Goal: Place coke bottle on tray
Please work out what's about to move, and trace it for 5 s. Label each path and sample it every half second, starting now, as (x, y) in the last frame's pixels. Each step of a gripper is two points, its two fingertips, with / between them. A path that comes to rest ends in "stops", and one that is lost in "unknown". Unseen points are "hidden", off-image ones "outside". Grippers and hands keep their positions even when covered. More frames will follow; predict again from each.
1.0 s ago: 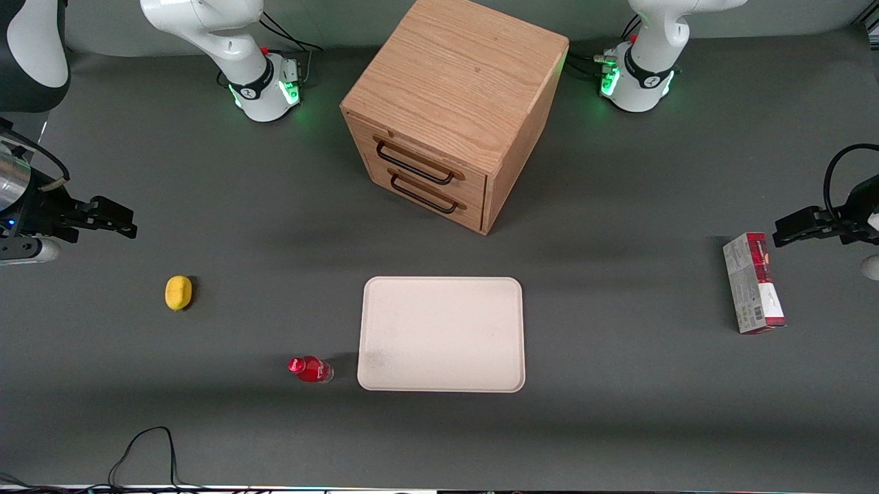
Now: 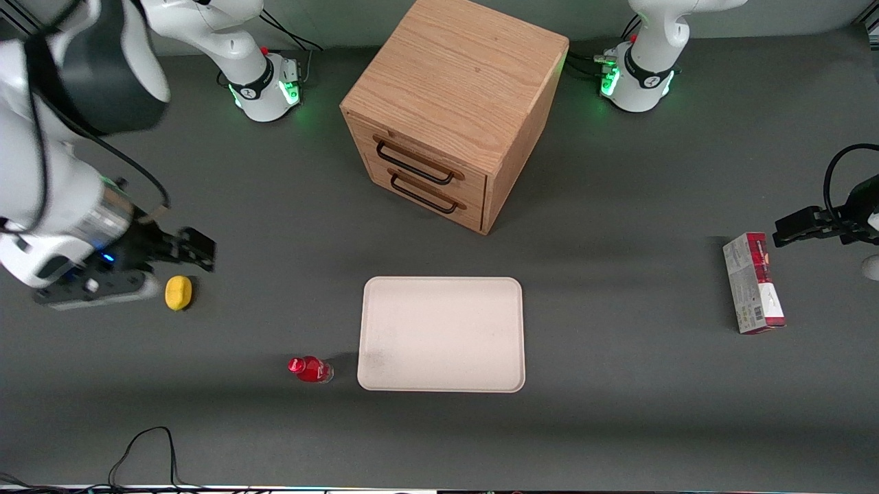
red coke bottle: (312, 369) (312, 369) (312, 369) (312, 369) (312, 369) (313, 369) (312, 368) (299, 355) (257, 307) (255, 280) (299, 282)
gripper: (155, 276)/(211, 268) (227, 340)/(278, 333) (244, 357)/(292, 350) (275, 375)/(319, 369) (279, 375)/(321, 369) (291, 374)/(313, 371) (295, 374)/(309, 372) (278, 360)/(293, 358) (222, 301)/(241, 299) (227, 273)/(246, 270) (319, 247)/(338, 246)

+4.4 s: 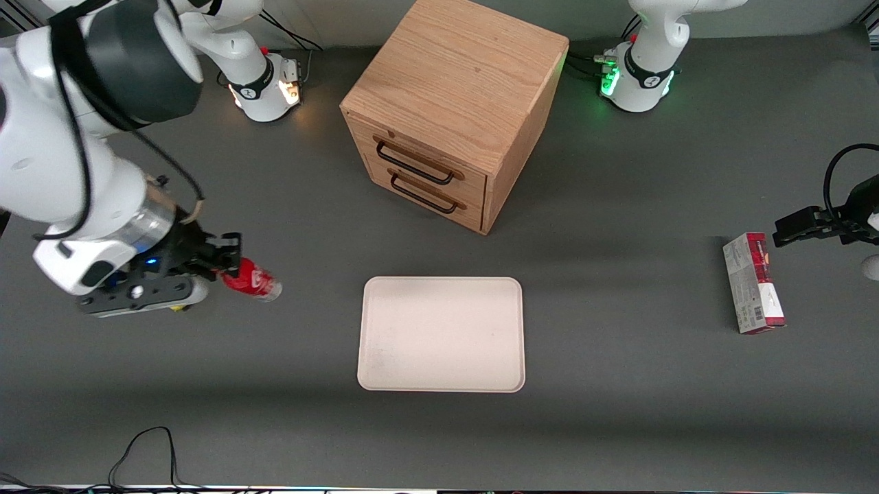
red coke bottle: (250, 280) (294, 282) (339, 284) (376, 286) (382, 293) (383, 304) (381, 329) (375, 345) stops
gripper: (218, 276)/(238, 273) (310, 250)/(328, 248) (339, 244)/(356, 243) (356, 280)/(371, 279) (363, 284)/(377, 283) (362, 290)/(376, 290) (361, 324)/(376, 324) (356, 342)/(371, 342) (357, 344)/(372, 344) (342, 342)/(380, 342) (301, 297)/(352, 298)

